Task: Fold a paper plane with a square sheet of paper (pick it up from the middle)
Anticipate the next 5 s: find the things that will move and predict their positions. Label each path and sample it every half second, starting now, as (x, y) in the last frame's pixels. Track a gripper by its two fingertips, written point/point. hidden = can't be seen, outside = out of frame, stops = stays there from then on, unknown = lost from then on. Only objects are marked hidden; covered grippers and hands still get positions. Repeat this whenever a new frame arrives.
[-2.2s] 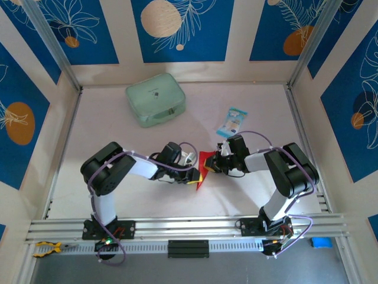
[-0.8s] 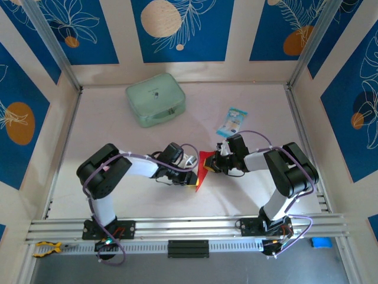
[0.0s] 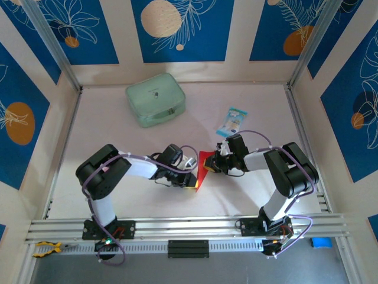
robot's left gripper: (196, 187)/(197, 187) (196, 188)/(197, 188) (195, 188)/(197, 188) (200, 179)/(200, 179) (209, 177)/(209, 177) (204, 184)/(204, 184) (201, 187)/(201, 187) (197, 193)/(197, 193) (200, 188)/(200, 188) (204, 176)/(204, 176) (200, 179)/(200, 179)

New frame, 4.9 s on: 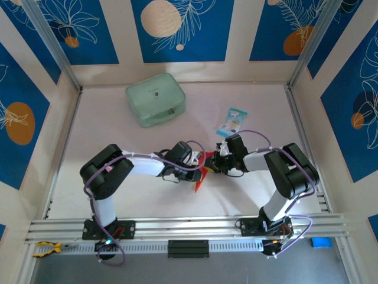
robot's right gripper: (204, 166)/(205, 166) (207, 163)/(208, 164) (203, 170)/(205, 171) (209, 164)/(210, 165) (215, 157)/(217, 158) (220, 149)/(221, 150) (207, 163)/(208, 164) stops

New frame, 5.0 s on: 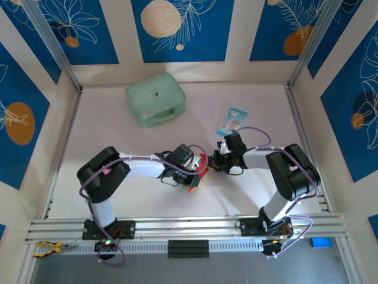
robot's left gripper: (198, 185)/(198, 185) (196, 186)/(197, 186) (195, 188)/(196, 188) (190, 192)/(191, 192) (201, 175)/(203, 175) (200, 181)/(201, 181) (197, 183)/(199, 183) (191, 188)/(192, 188) (186, 192)/(186, 192) (194, 180)/(194, 180) (192, 184)/(192, 184)

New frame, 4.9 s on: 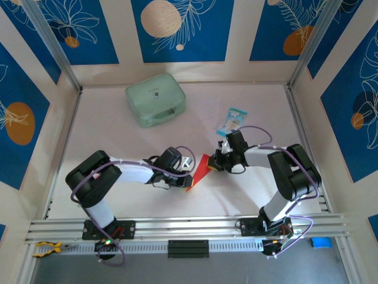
robot's left gripper: (192, 184)/(192, 184) (192, 184)/(192, 184) (192, 184)/(192, 184) (192, 184)/(192, 184) (193, 184)/(193, 184) (193, 184)/(193, 184) (191, 186)/(193, 186) (186, 177)/(190, 177) (190, 179)/(194, 180) (188, 175)/(191, 175) (190, 177)/(194, 177)
robot's right gripper: (208, 165)/(209, 165) (201, 167)/(202, 168) (198, 178)/(198, 178) (205, 172)/(205, 172) (210, 169)/(211, 170) (223, 162)/(223, 162) (216, 169)/(218, 170) (209, 173)/(211, 175) stops

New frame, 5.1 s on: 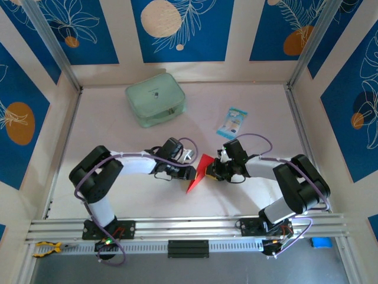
red paper plane: (202, 169) (202, 169) (202, 170) (202, 170) (195, 166) (178, 159) (171, 162) (172, 163) (174, 162) stops
robot's left gripper: (192, 177)/(195, 177) (191, 178)/(196, 178) (191, 179)/(196, 179) (194, 182)/(198, 182) (195, 181)/(195, 181) (173, 171)/(173, 171) (167, 174)/(168, 174) (167, 175)/(169, 176) (168, 175)/(172, 175) (169, 175)/(176, 175) (171, 175)/(178, 174)
robot's right gripper: (206, 174)/(209, 175) (209, 171)/(211, 173) (207, 171)/(209, 172) (206, 171)/(208, 172) (206, 170)/(208, 171) (205, 169)/(207, 170) (203, 168)/(205, 169) (203, 169)/(205, 170) (202, 169)/(205, 170) (206, 165)/(208, 166) (210, 167)/(212, 168)

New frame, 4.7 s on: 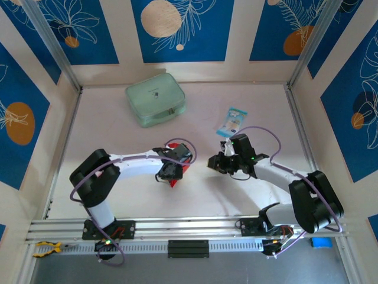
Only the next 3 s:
robot's left gripper: (169, 175)/(176, 175) (171, 175)/(178, 174) (171, 171)/(180, 170) (146, 152)/(164, 151) (97, 145)/(119, 141) (103, 140)/(124, 138) (108, 138)/(128, 137)
robot's right gripper: (208, 165)/(210, 166) (210, 167)/(212, 168) (212, 166)/(214, 167) (225, 142)/(236, 144) (239, 141)/(255, 140) (239, 135)/(256, 134) (240, 132)/(259, 131)

